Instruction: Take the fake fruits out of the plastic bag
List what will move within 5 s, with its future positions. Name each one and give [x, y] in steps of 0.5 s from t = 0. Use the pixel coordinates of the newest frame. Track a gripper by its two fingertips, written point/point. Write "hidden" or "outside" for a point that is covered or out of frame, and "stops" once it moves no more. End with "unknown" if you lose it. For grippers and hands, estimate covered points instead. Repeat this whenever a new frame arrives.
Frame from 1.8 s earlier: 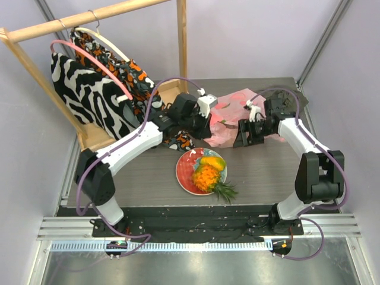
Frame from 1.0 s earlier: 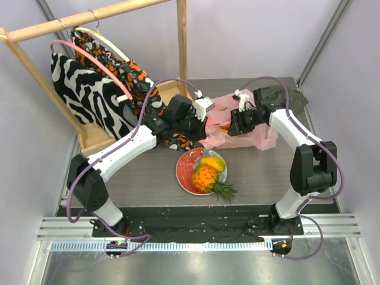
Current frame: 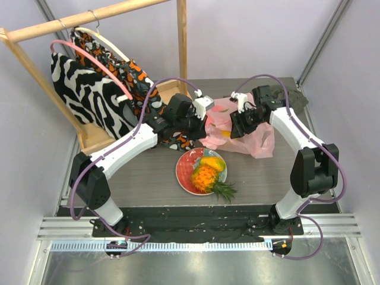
pink plastic bag: [240, 126] [236, 126] [229, 124] [233, 121] [228, 121] [224, 123] [229, 123] [239, 123] [241, 123] [245, 126] [246, 125]
yellow fake mango: [228, 132] [229, 135] [226, 134] [230, 133] [228, 132] [225, 133] [230, 132] [244, 130] [253, 134] [255, 147] [253, 146]
robot's left gripper: [205, 135]/[205, 135] [202, 138]/[203, 138] [202, 139]/[202, 139] [202, 138]/[202, 138] [198, 143]/[198, 143] [193, 148]/[193, 149] [197, 144]/[198, 144] [204, 134]/[204, 134] [212, 133]/[212, 133] [216, 132]/[216, 132] [217, 133]/[217, 133]
robot's right gripper: [231, 137]/[237, 134] [223, 140]/[233, 134] [219, 140]/[230, 133] [224, 137]/[236, 130] [222, 131]/[234, 124] [218, 136]/[228, 131] [222, 135]/[231, 130] [240, 133]/[248, 128] [249, 136]/[260, 129] [249, 151]/[259, 145] [248, 143]/[261, 136]

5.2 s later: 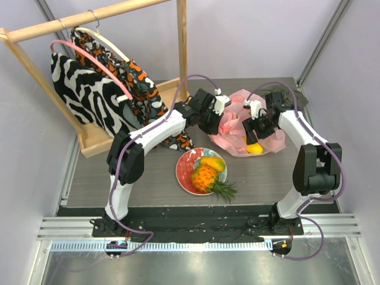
yellow fake mango: [253, 145] [254, 146] [256, 144] [255, 140] [219, 146] [197, 141] [194, 145] [193, 150] [197, 155] stops
robot's left gripper: [217, 133]/[217, 133] [217, 133]/[218, 133] [218, 134]/[218, 134] [220, 126]/[223, 128] [190, 92]/[206, 109] [159, 94]/[177, 109] [160, 89]/[177, 105] [146, 89]/[165, 100] [145, 87]/[164, 97] [157, 86]/[174, 96] [198, 110]/[210, 122]
robot's right gripper: [247, 143]/[257, 138] [247, 146]/[256, 141] [248, 147]/[257, 142] [261, 146]/[269, 137] [225, 153]/[225, 138] [203, 142]/[200, 129] [195, 146]/[192, 132] [203, 152]/[197, 140] [205, 158]/[198, 148] [211, 154]/[202, 137] [239, 142]/[248, 123]

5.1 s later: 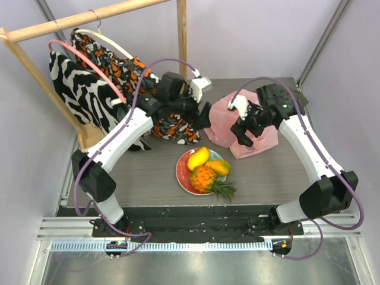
pink plastic bag: [242, 123] [246, 125] [248, 126] [247, 125] [245, 120] [259, 111] [262, 118] [261, 126] [256, 124] [246, 119] [242, 118]
fake peach with green leaf: hidden hidden hidden hidden hidden [251, 113] hidden hidden [243, 126] [245, 122] [245, 120]
robot's left gripper: [200, 112]/[211, 125] [217, 129]/[227, 145] [224, 148]/[224, 149] [219, 143]/[219, 144] [214, 136]/[214, 136] [230, 100]/[230, 100] [212, 140]/[212, 140] [217, 134]/[217, 134] [217, 133]/[217, 133] [220, 137]/[221, 137] [221, 137]/[221, 138]
robot's right gripper: [239, 142]/[249, 125] [250, 117]/[264, 112] [260, 153]/[275, 144] [260, 148]/[271, 134] [273, 129]/[274, 128] [296, 88]/[296, 88] [274, 134]/[292, 132] [245, 137]/[250, 132] [247, 138]/[250, 136] [242, 119]/[255, 114] [233, 117]/[246, 113]

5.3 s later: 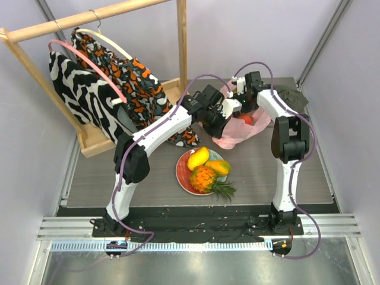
pink plastic bag: [240, 118] [242, 118] [243, 117] [247, 116] [248, 115] [231, 120] [221, 118] [224, 116] [238, 118] [248, 114] [248, 115]
fake peach with green leaf: [245, 120] [246, 120] [247, 120] [252, 119] [252, 119] [226, 122] [194, 148] [207, 138] [227, 113] [247, 102] [245, 105]
robot's left gripper: [221, 137]/[221, 138] [221, 138]/[221, 138] [221, 139]/[222, 139] [222, 139]/[222, 139] [223, 131]/[224, 132] [186, 111]/[200, 127] [150, 109]/[166, 130] [149, 129]/[165, 147] [187, 123]/[202, 131] [225, 98]/[240, 114] [240, 96]/[252, 110]
robot's right gripper: [235, 116]/[247, 112] [239, 114]/[253, 109] [235, 123]/[249, 119] [240, 121]/[253, 116] [249, 117]/[262, 111] [228, 120]/[236, 109] [187, 159]/[184, 142] [202, 142]/[205, 127] [224, 113]/[232, 105] [245, 100]/[252, 100] [242, 102]/[247, 104]

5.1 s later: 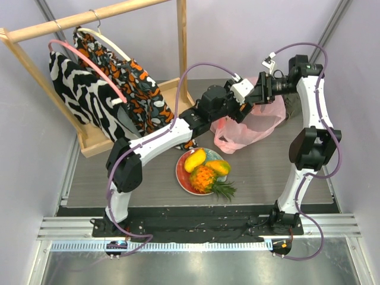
pink plastic bag: [248, 115] [250, 115] [250, 115] [248, 116] [246, 117] [246, 118] [251, 117] [255, 117] [253, 117] [252, 119] [233, 112]
fake peach with green leaf: [245, 106] [239, 117] [207, 141] [189, 159] [186, 172] [185, 175] stops
robot's left gripper: [240, 96]/[252, 109] [238, 101]/[249, 114] [197, 134]/[203, 150] [180, 165]/[188, 173] [180, 167]/[188, 175] [181, 163]/[191, 174] [177, 140]/[189, 156] [213, 136]/[226, 148] [222, 134]/[223, 134] [222, 137]/[222, 137] [232, 108]/[232, 109]
robot's right gripper: [242, 102]/[247, 104] [243, 103]/[250, 107] [261, 108]/[273, 113] [258, 110]/[271, 112] [245, 117]/[258, 116] [247, 117]/[260, 115] [246, 109]/[260, 106] [253, 99]/[269, 94] [249, 130]/[249, 129] [242, 123]/[243, 123] [283, 104]/[283, 104]

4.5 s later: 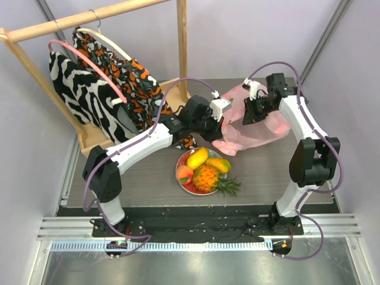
pink plastic bag: [252, 119] [233, 113] [244, 107] [236, 121] [236, 115] [252, 97] [255, 108] [254, 112] [252, 110] [246, 109] [234, 114]
robot's left gripper: [222, 137]/[222, 137] [230, 111]/[230, 112] [230, 120]/[230, 120] [222, 138]/[222, 138] [215, 137]/[215, 138] [221, 83]/[221, 83] [215, 136]/[216, 137] [216, 140]/[216, 140] [220, 142]/[220, 142] [222, 142]/[222, 143] [222, 144]/[223, 144]
robot's right gripper: [242, 124]/[243, 123] [277, 107]/[277, 107] [294, 110]/[297, 110] [241, 125]/[244, 123] [240, 129]/[245, 128] [288, 61]/[295, 60] [272, 136]/[278, 136] [250, 124]/[261, 123] [242, 113]/[254, 114] [233, 114]/[248, 114] [218, 119]/[234, 116]

